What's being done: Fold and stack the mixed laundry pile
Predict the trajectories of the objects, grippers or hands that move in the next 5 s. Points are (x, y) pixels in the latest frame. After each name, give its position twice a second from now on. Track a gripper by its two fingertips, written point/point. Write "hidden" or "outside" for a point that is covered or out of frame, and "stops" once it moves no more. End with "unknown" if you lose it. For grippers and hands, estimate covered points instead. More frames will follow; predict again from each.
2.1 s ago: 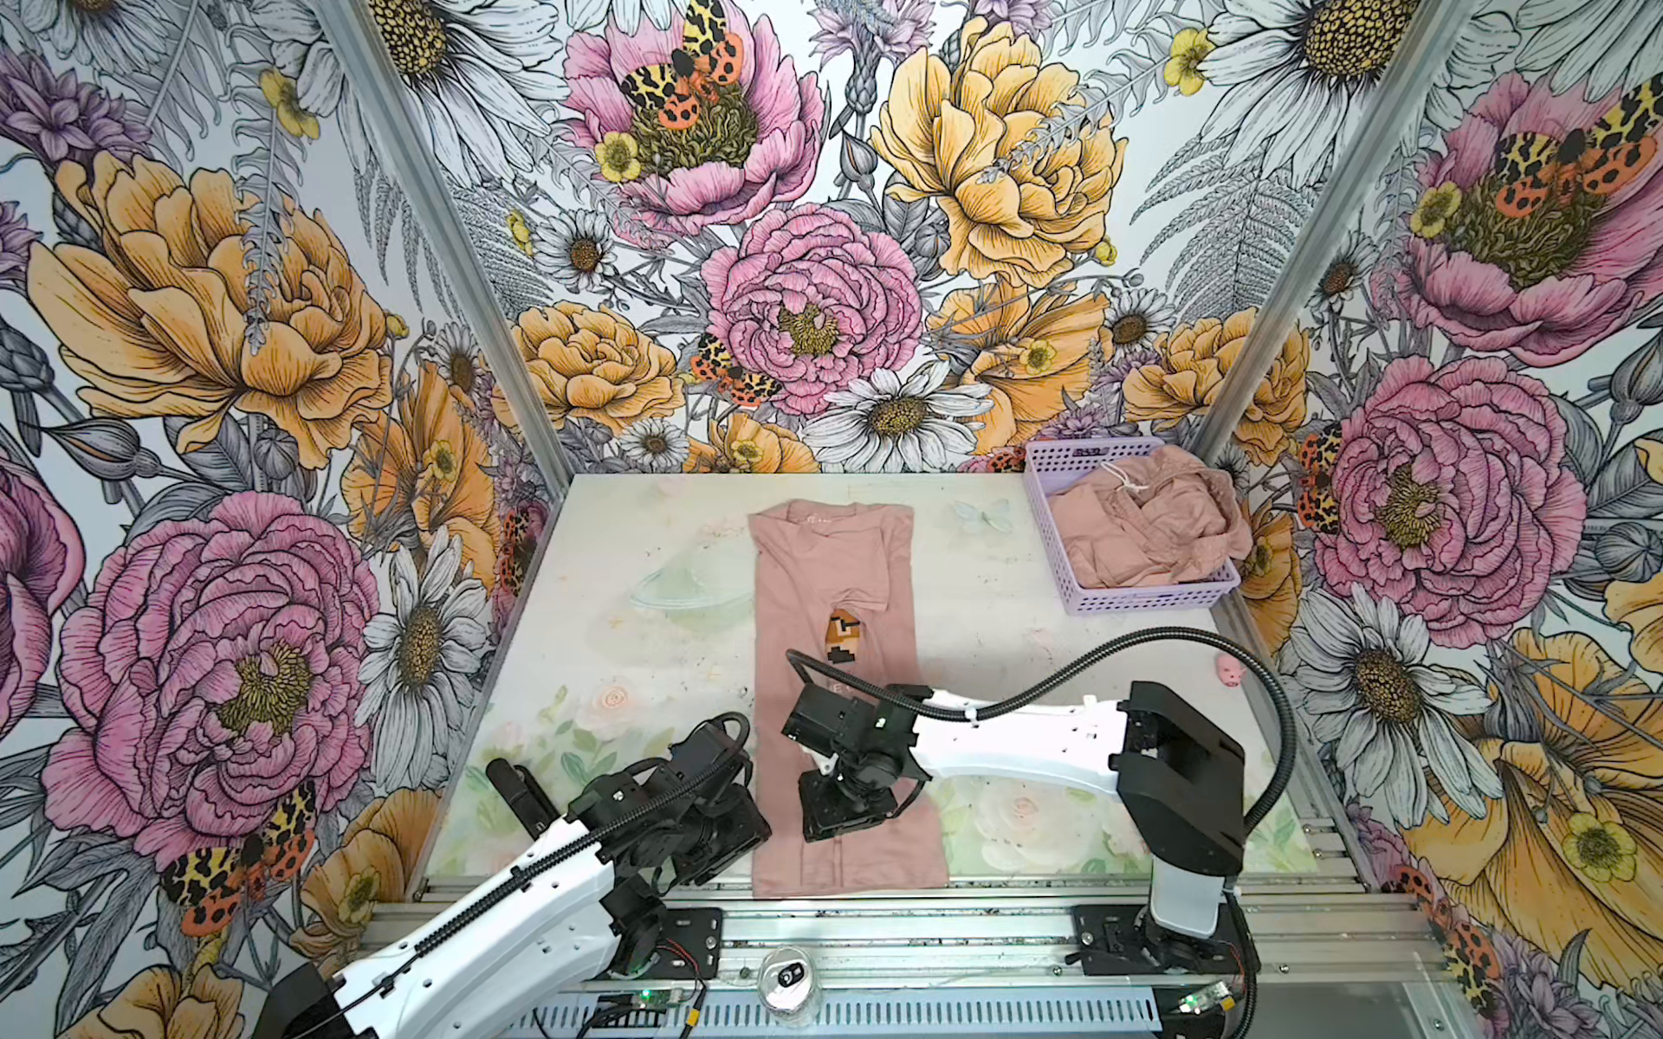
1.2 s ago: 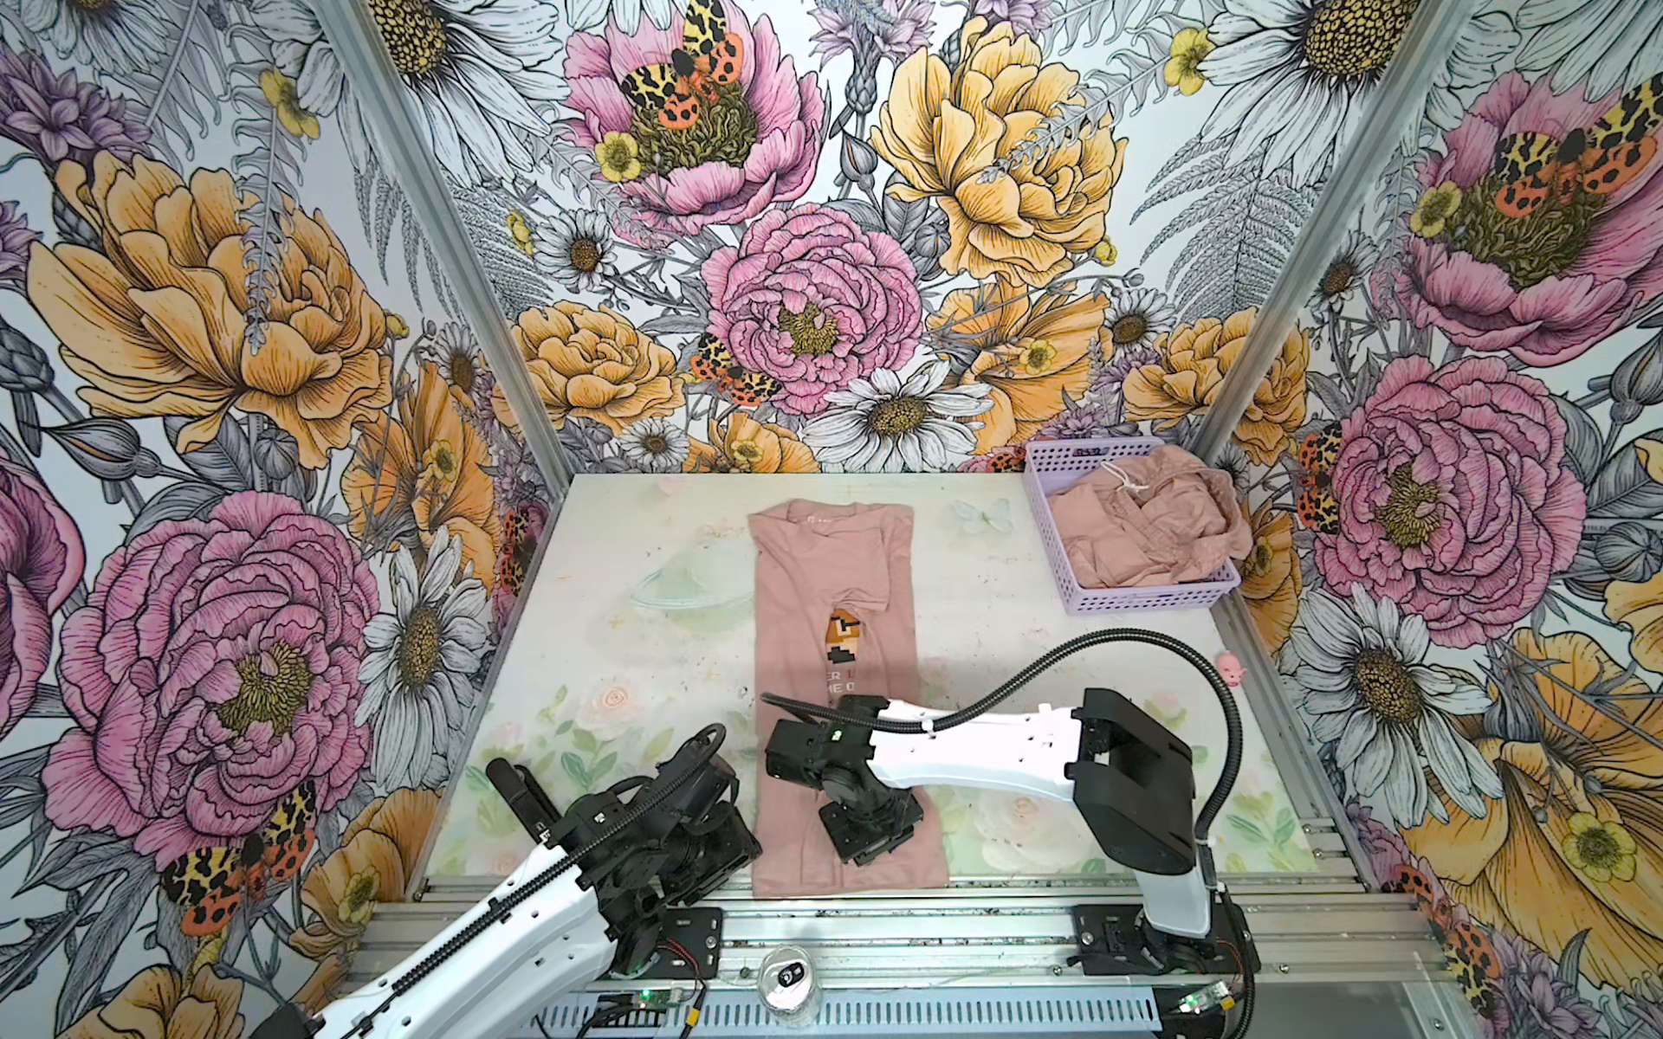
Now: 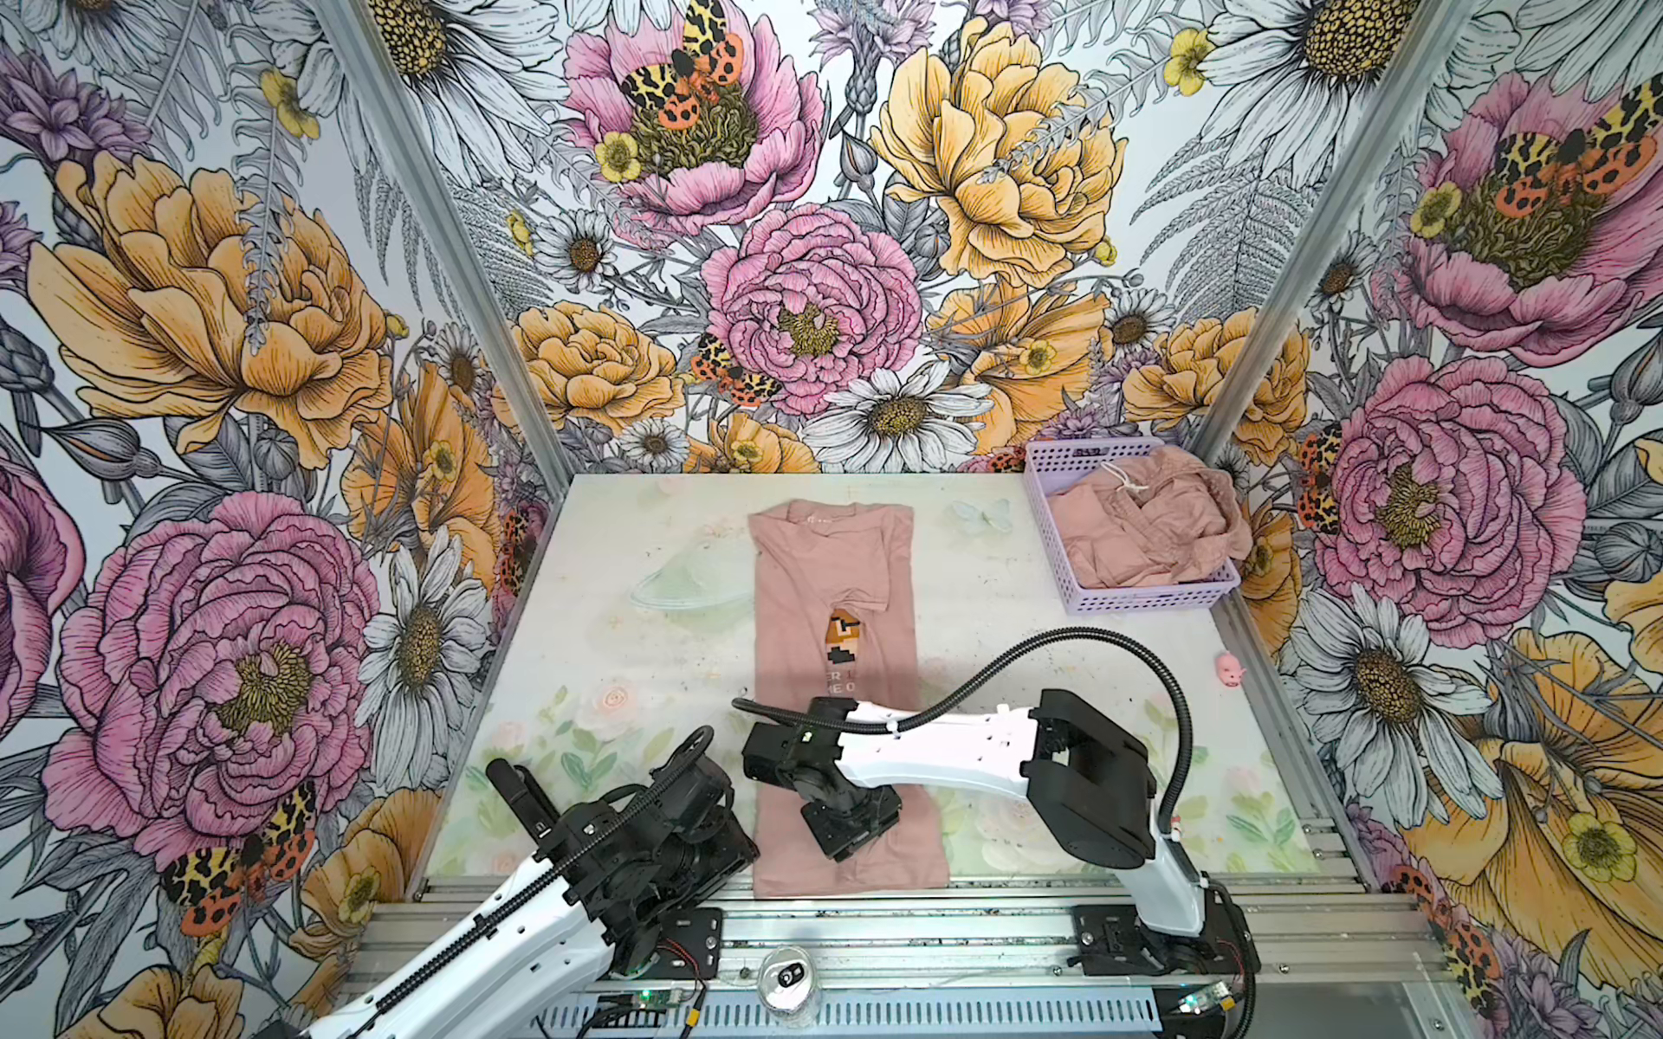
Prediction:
pink printed t-shirt: (842, 696) (842, 696) (842, 696) (842, 696) (842, 696) (842, 696) (839, 662) (837, 629) (834, 618) stops
left gripper: (712, 883)/(754, 852) (720, 885)/(759, 856) (747, 888)/(779, 866) (764, 891)/(787, 873) (769, 889)/(783, 877) (772, 888)/(780, 881) (772, 783)/(780, 775) (766, 681)/(774, 673) (756, 634)/(766, 629) (759, 631)/(774, 626) (768, 641)/(791, 633)
right gripper: (826, 857)/(852, 855) (887, 845)/(915, 843) (921, 860)/(945, 869) (915, 860)/(933, 873) (919, 860)/(931, 870) (922, 860)/(930, 868) (912, 759)/(920, 767) (904, 660)/(912, 668) (894, 616)/(902, 623) (899, 616)/(912, 623) (881, 626)/(899, 636)

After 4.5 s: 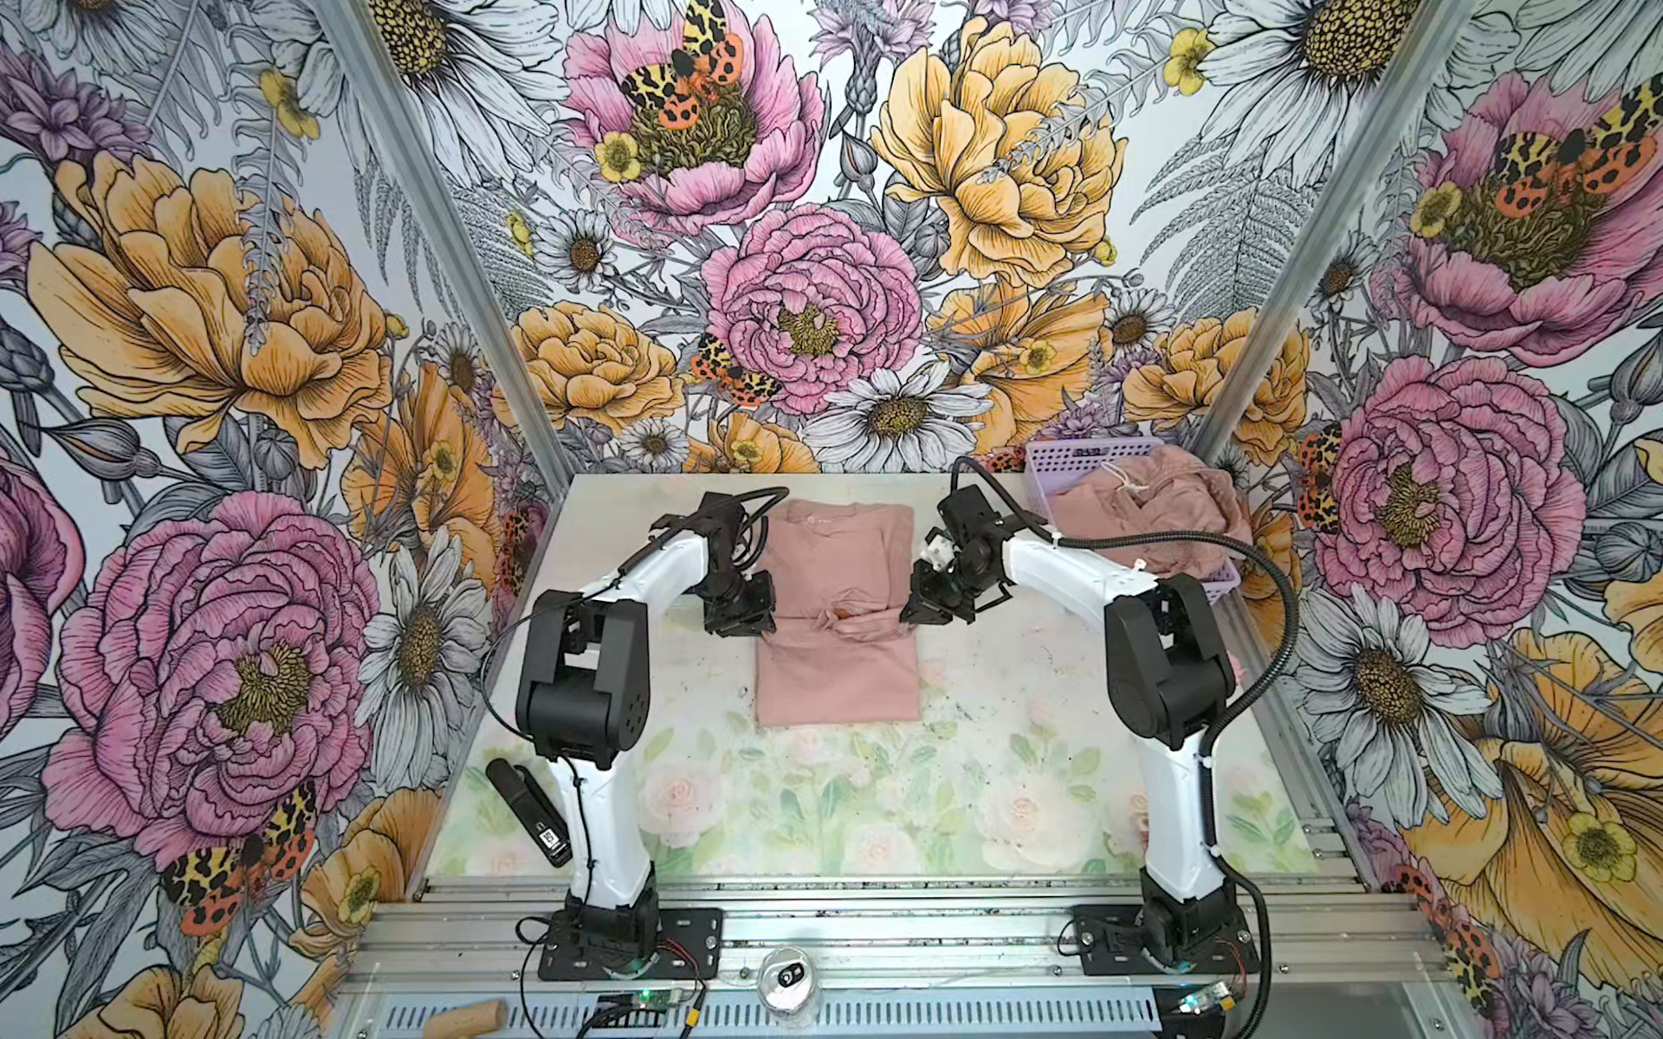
left gripper: (759, 631)/(774, 626) (768, 641)/(791, 633) (778, 650)/(807, 640) (779, 631)/(802, 623) (777, 605)/(792, 600) (776, 590)/(793, 583) (774, 577)/(798, 569) (742, 641)/(776, 629) (747, 690)/(781, 678) (748, 718)/(781, 703) (738, 728)/(766, 712)
right gripper: (899, 616)/(912, 623) (881, 626)/(899, 636) (864, 637)/(886, 649) (864, 621)/(882, 632) (869, 599)/(881, 608) (870, 611)/(887, 622) (870, 631)/(894, 647) (851, 665)/(877, 675) (863, 672)/(888, 680) (880, 684)/(903, 692) (890, 701)/(913, 712)

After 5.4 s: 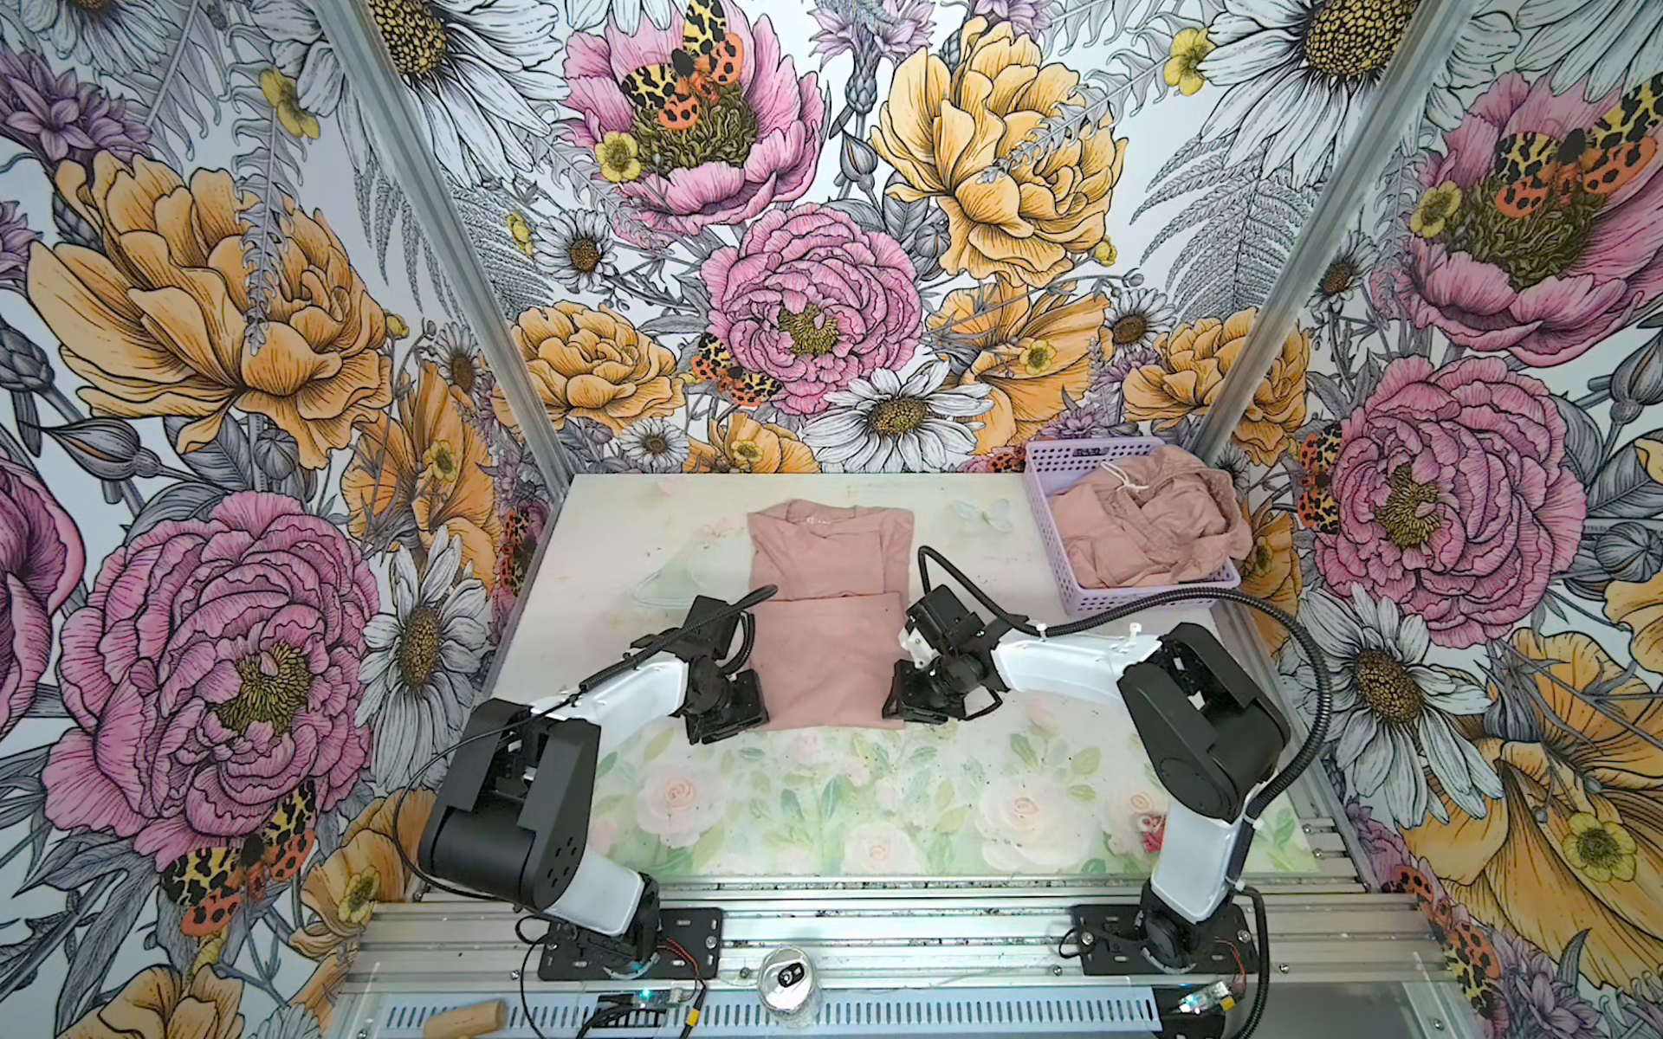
pink printed t-shirt: (829, 618) (830, 622) (834, 639) (853, 671) (860, 670) (860, 647) (857, 639) stops
left gripper: (743, 730)/(766, 717) (757, 726)/(767, 716) (761, 748)/(772, 740) (766, 760)/(776, 752) (772, 704)/(783, 697) (782, 605)/(793, 600) (780, 590)/(790, 584) (761, 590)/(795, 577) (795, 637)/(840, 627) (820, 641)/(865, 634) (873, 649)/(912, 647)
right gripper: (883, 712)/(904, 722) (895, 713)/(905, 721) (912, 720)/(920, 727) (938, 747)/(946, 755) (941, 702)/(948, 710) (928, 608)/(935, 616) (917, 587)/(928, 595) (922, 577)/(946, 592) (894, 622)/(921, 635) (916, 629)/(947, 643) (965, 634)/(994, 648)

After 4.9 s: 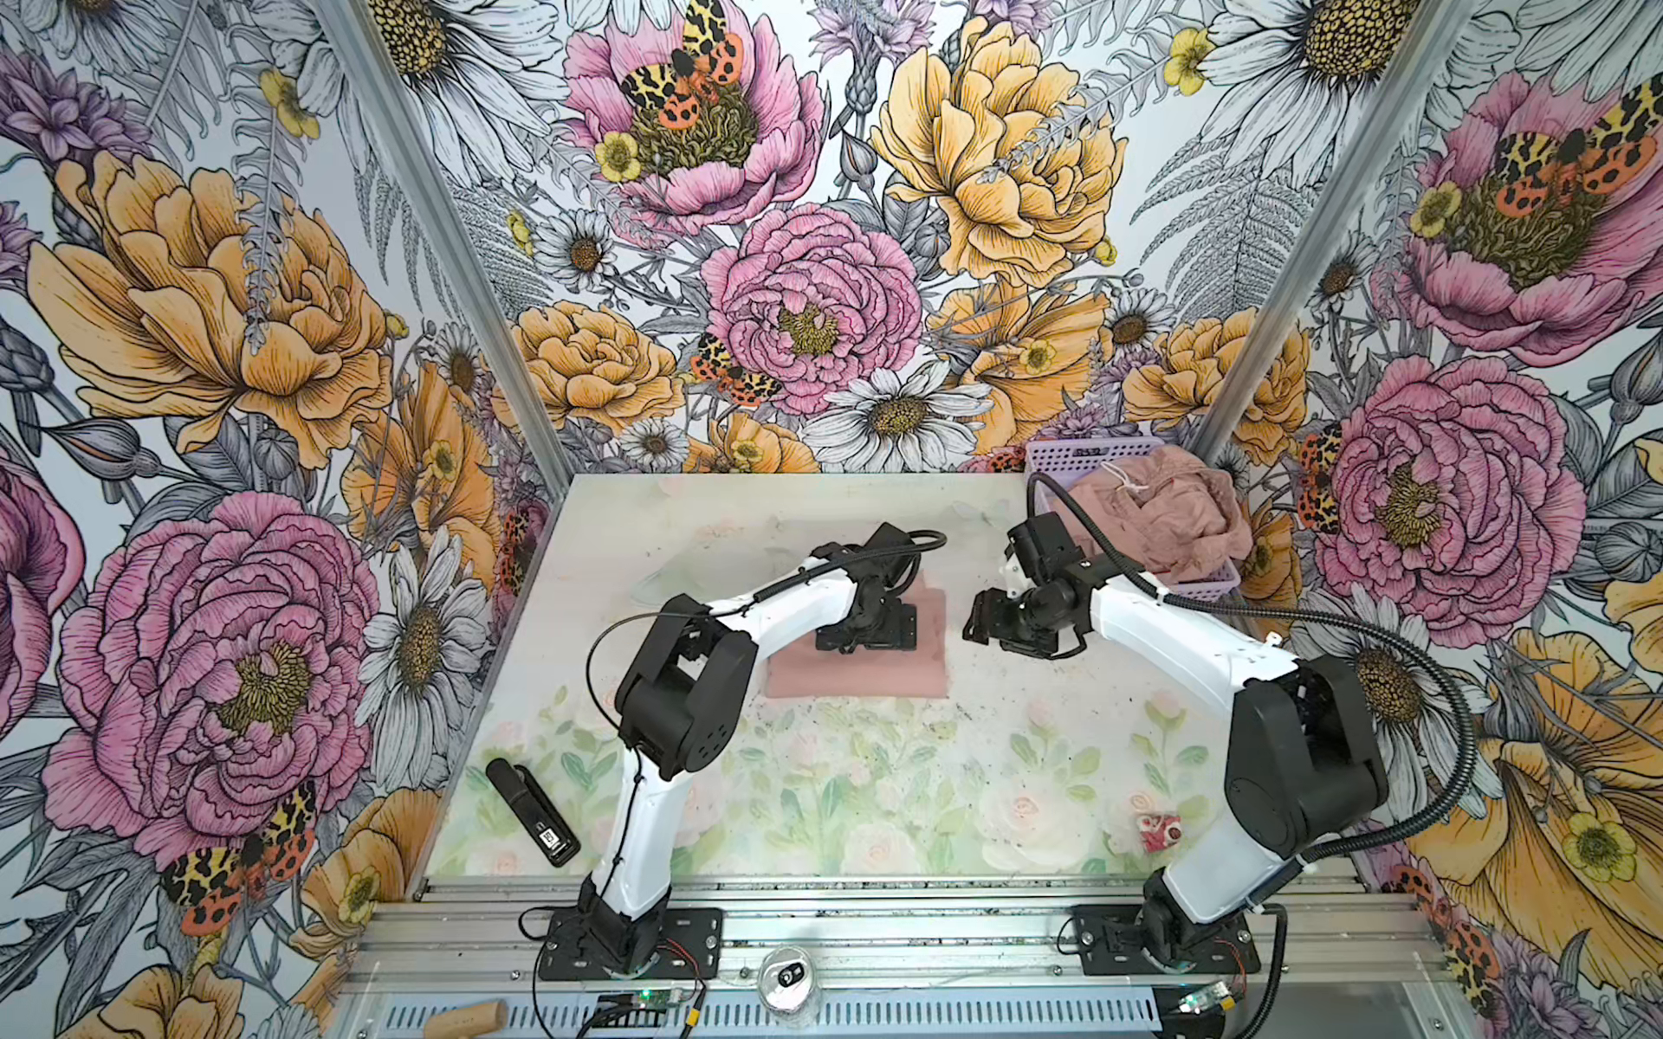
pink printed t-shirt: (857, 634) (847, 634) (696, 626) (613, 660) (600, 665) stops
pink drawstring pants: (1146, 522) (1146, 522) (1146, 522) (1146, 522) (1146, 522) (1146, 522) (1141, 525) (1027, 549) (914, 573) (800, 597) (793, 651)
lavender plastic basket: (1133, 525) (1133, 525) (1133, 525) (1133, 525) (1133, 525) (1133, 525) (1133, 525) (1100, 534) (1067, 544) (1034, 553) (1034, 554)
left gripper: (876, 649)/(915, 647) (860, 649)/(899, 647) (702, 631)/(738, 626) (611, 668)/(644, 662) (616, 668)/(650, 662) (676, 595)/(715, 587) (730, 595)/(741, 569) (717, 608)/(727, 586) (704, 621)/(713, 603) (691, 634)/(699, 621) (705, 633)/(712, 614)
right gripper: (964, 631)/(993, 647) (969, 644)/(1000, 655) (967, 642)/(998, 655) (961, 639)/(993, 652) (1016, 574)/(1039, 590) (1065, 543)/(1091, 558) (1081, 512)/(1107, 525) (1008, 465)/(1026, 477) (935, 418)/(946, 429) (863, 371)/(865, 382) (887, 519)/(892, 530)

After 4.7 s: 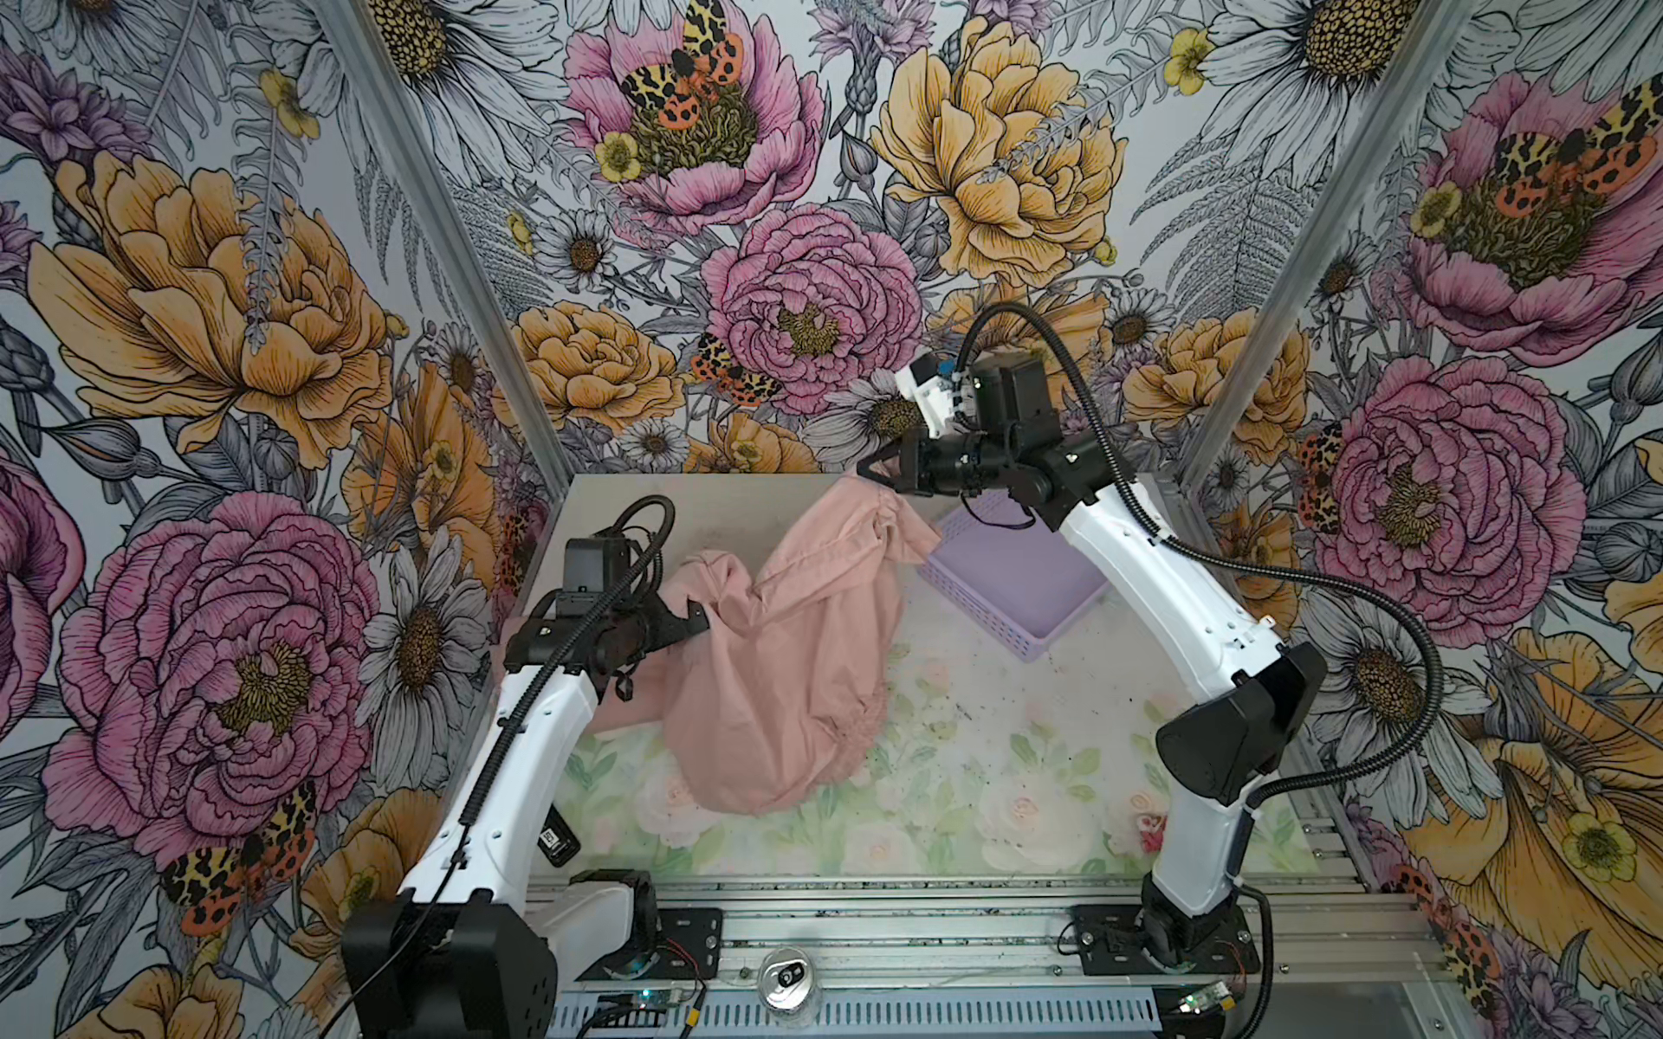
pink drawstring pants: (787, 649) (797, 653) (816, 652) (856, 649) (888, 649) (897, 651) (870, 665) (866, 667) (864, 666) (878, 663) (915, 657)
lavender plastic basket: (1029, 556) (1037, 553) (1054, 542) (1089, 525) (1107, 519) (1114, 518) (1125, 517) (1155, 519) stops
left gripper: (699, 631)/(707, 616) (709, 634)/(715, 612) (724, 640)/(729, 612) (746, 645)/(750, 616) (824, 648)/(828, 617) (874, 674)/(880, 652) (852, 699)/(860, 683) (865, 690)/(871, 666) (872, 728)/(880, 710) (905, 705)/(914, 692) (977, 571)/(985, 560)
right gripper: (857, 465)/(863, 475) (906, 556)/(911, 566) (968, 608)/(973, 619) (1046, 597)/(1051, 608) (1056, 544)/(1062, 561) (1003, 511)/(1012, 532) (993, 512)/(1003, 532) (1021, 536)/(1031, 558) (1035, 620)/(1047, 645) (1045, 677)/(1058, 705) (1052, 668)/(1067, 702)

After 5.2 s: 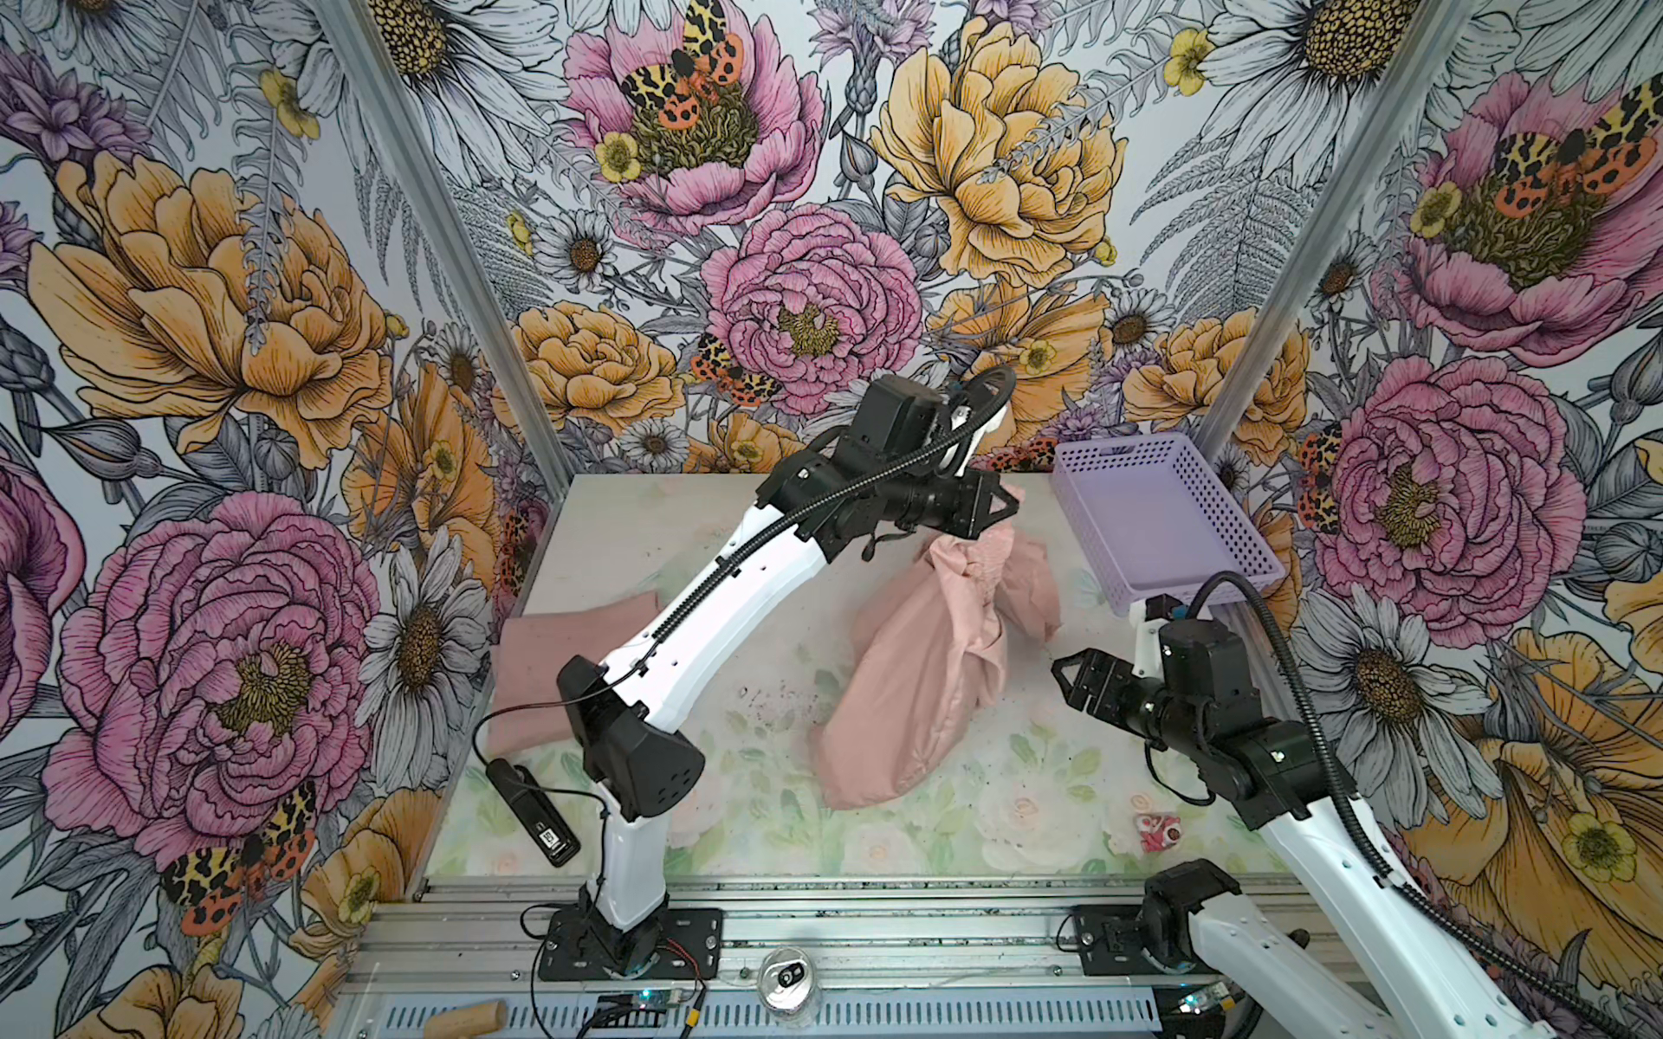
pink drawstring pants: (930, 655) (894, 663) (857, 671) (842, 674) (854, 682) (897, 699) (922, 710) (922, 706) stops
left gripper: (1006, 517)/(1013, 507) (909, 557)/(918, 537) (812, 597)/(822, 568) (775, 627)/(779, 593) (792, 661)/(796, 626) (869, 702)/(883, 671) (917, 727)/(935, 705) (912, 708)/(923, 698) (861, 630)/(868, 619) (824, 633)/(833, 621) (795, 670)/(808, 652)
right gripper: (1055, 665)/(1071, 701) (1051, 672)/(1067, 708) (1048, 679)/(1064, 715) (979, 718)/(993, 745) (953, 737)/(965, 756) (1017, 716)/(1024, 730) (1058, 703)/(1063, 713) (1069, 694)/(1073, 704) (1089, 652)/(1092, 663) (1080, 604)/(1086, 616) (1086, 610)/(1097, 629)

